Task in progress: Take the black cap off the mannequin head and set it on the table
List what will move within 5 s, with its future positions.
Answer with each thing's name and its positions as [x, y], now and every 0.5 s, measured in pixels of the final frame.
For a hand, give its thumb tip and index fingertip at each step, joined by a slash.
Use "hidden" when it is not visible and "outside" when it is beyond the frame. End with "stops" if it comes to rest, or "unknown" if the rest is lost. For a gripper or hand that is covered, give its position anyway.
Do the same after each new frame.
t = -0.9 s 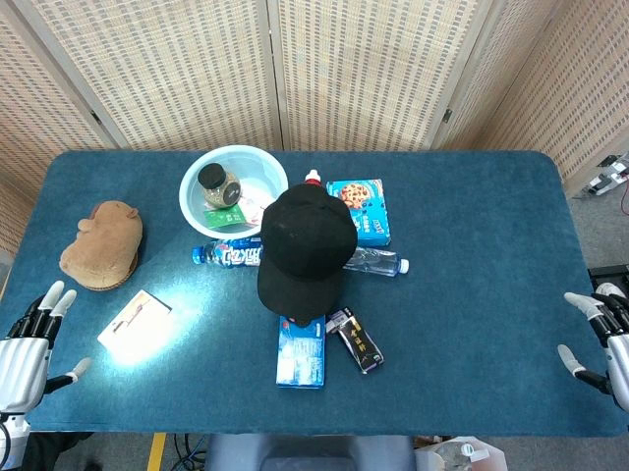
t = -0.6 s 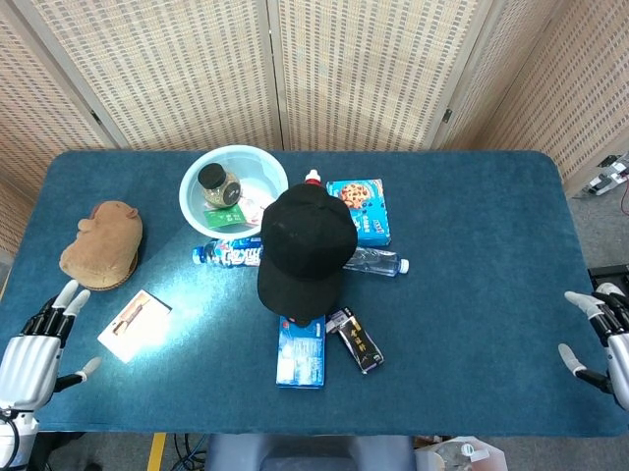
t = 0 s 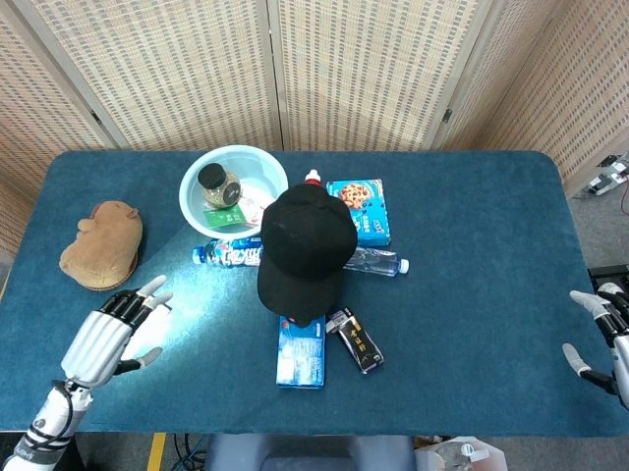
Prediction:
black baseball cap: [307, 251] [307, 251] [307, 251] [307, 251] [307, 251] [306, 251] [306, 247] [307, 242] [309, 233] [308, 220] [300, 203]
left robot hand: [160, 349]/[172, 294] [208, 344]/[230, 298] [244, 332]/[264, 297] [266, 322]/[283, 292] [283, 318]/[296, 291] [289, 316]/[301, 288] [283, 308]/[298, 284] [281, 299]/[295, 277] [289, 283]/[302, 263] [290, 258]/[300, 242] [279, 232]/[287, 217]
right robot hand: [565, 344]/[571, 292] [568, 348]/[574, 296] [571, 351]/[578, 300] [577, 352]/[585, 301] [583, 354]/[592, 303] [589, 355]/[598, 305] [589, 355]/[598, 305] [590, 354]/[599, 306] stops

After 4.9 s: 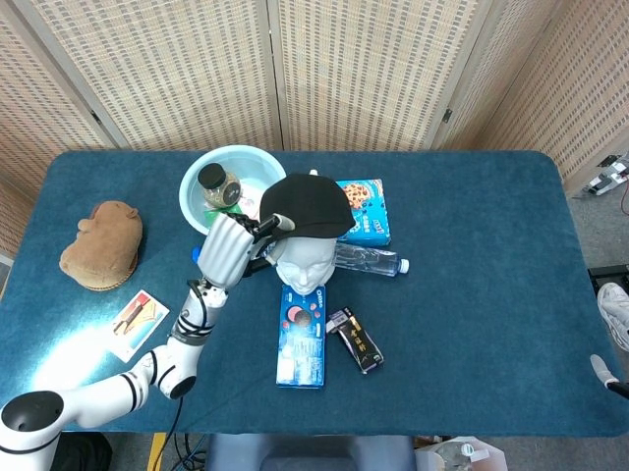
black baseball cap: [305, 208] [280, 181] [230, 165] [186, 206] [164, 242] [168, 267] [176, 279] [178, 288] [176, 296] stops
left robot hand: [286, 240]/[294, 226] [252, 198]/[258, 184] [198, 186]/[204, 171] [156, 230]/[164, 216] [136, 270]/[144, 255] [145, 300]/[155, 286] [159, 316]/[171, 299] [160, 331]/[179, 299] [147, 347]/[170, 296] [123, 347]/[136, 288] [102, 339]/[100, 275]
right robot hand: [593, 356]/[602, 309] [593, 355]/[602, 308] [588, 354]/[598, 304] [583, 352]/[591, 301] [578, 351]/[585, 300] [577, 351]/[583, 300] [576, 352]/[583, 300] [575, 351]/[582, 300] [572, 350]/[578, 299] [568, 350]/[573, 299] [565, 350]/[569, 299]

